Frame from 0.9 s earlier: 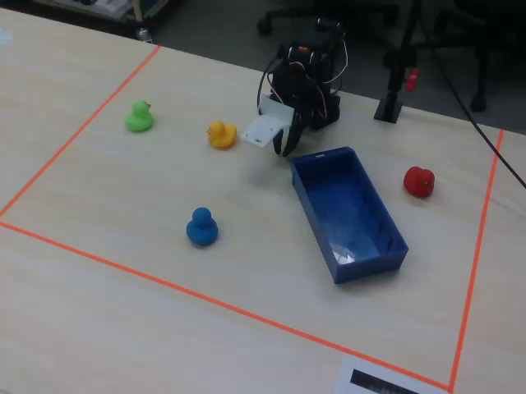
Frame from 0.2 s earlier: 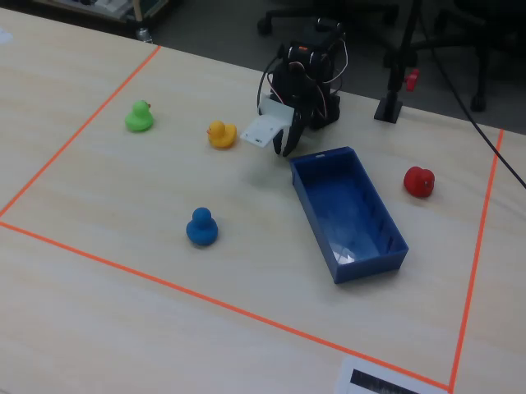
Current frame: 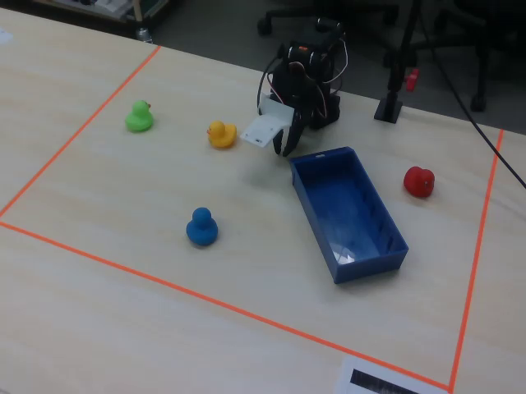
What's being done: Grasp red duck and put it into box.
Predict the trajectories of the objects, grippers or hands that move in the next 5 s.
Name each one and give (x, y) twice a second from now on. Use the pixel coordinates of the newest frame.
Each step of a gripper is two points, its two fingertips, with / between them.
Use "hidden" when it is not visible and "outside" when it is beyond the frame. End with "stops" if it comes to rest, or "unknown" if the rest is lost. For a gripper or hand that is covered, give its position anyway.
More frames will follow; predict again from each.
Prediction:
gripper: (279, 156)/(281, 156) (279, 156)/(281, 156) (279, 156)/(281, 156) (280, 156)/(281, 156) (285, 157)/(285, 157) (282, 111)/(300, 115) (373, 112)/(408, 112) (421, 139)/(460, 137) (426, 158)/(463, 152) (410, 176)/(447, 170) (407, 181)/(443, 176)

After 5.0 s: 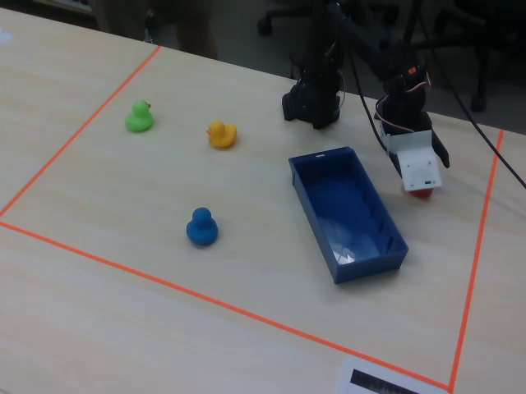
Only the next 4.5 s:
red duck: (419, 181) (419, 181) (418, 183) (413, 166) (366, 190) (340, 210) (335, 213) stops
gripper: (407, 181)/(443, 176) (411, 184)/(448, 178) (409, 188)/(429, 185) (403, 179)/(409, 178) (356, 190)/(362, 190) (324, 201)/(345, 205) (279, 151)/(280, 151) (265, 122)/(265, 122) (265, 161)/(265, 161) (280, 156)/(280, 156)

